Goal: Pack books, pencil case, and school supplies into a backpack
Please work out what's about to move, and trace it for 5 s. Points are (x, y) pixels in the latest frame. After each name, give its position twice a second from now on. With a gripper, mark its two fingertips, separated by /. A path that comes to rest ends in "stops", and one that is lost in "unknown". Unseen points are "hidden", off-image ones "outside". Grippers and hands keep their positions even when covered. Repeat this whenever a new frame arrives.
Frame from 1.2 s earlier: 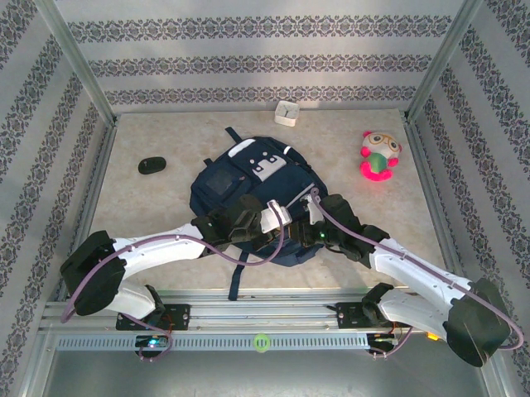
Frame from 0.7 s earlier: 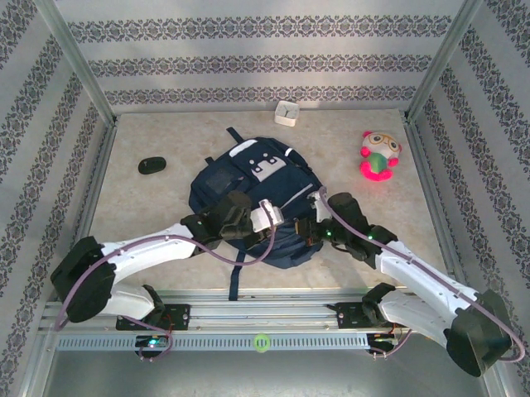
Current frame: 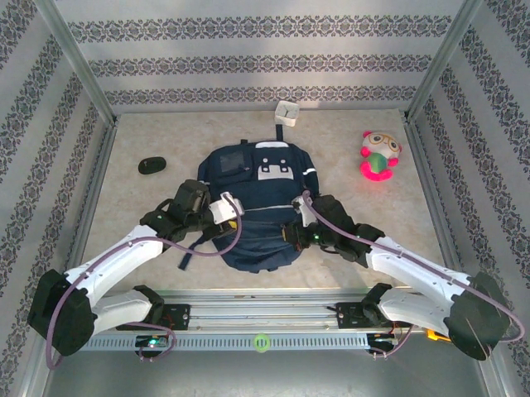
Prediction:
left gripper: (236, 227)/(234, 222) (254, 230)/(252, 224) (264, 231)/(263, 224) (265, 231)/(264, 226) (271, 233)/(270, 228) (277, 235)/(276, 230) (269, 236)/(269, 231) (270, 239)/(269, 233) (253, 219)/(254, 207) (236, 218)/(238, 201) (238, 231)/(239, 217)
right gripper: (284, 238)/(282, 228) (278, 239)/(277, 229) (277, 236)/(277, 228) (280, 236)/(279, 228) (283, 238)/(282, 229) (287, 240)/(286, 231) (289, 228)/(287, 219) (293, 220)/(291, 211) (290, 212)/(289, 200) (286, 214)/(285, 201) (291, 218)/(291, 208)

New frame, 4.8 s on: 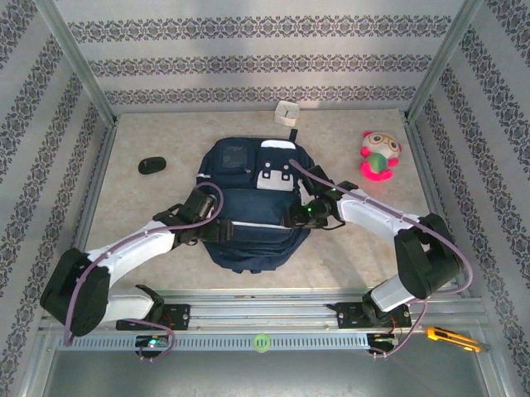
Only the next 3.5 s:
navy blue backpack: (256, 203) (268, 184) (277, 175) stops
left gripper: (231, 238)/(232, 223) (249, 221)/(250, 208) (252, 200)/(252, 186) (219, 180)/(209, 162) (198, 196)/(153, 192) (194, 192)/(151, 190) (185, 184)/(141, 186) (187, 186)/(143, 187)
right gripper: (285, 225)/(285, 214) (300, 208)/(300, 198) (313, 191)/(313, 179) (330, 176)/(339, 159) (345, 194)/(385, 188) (341, 195)/(381, 190) (339, 186)/(376, 181) (339, 186)/(376, 181)

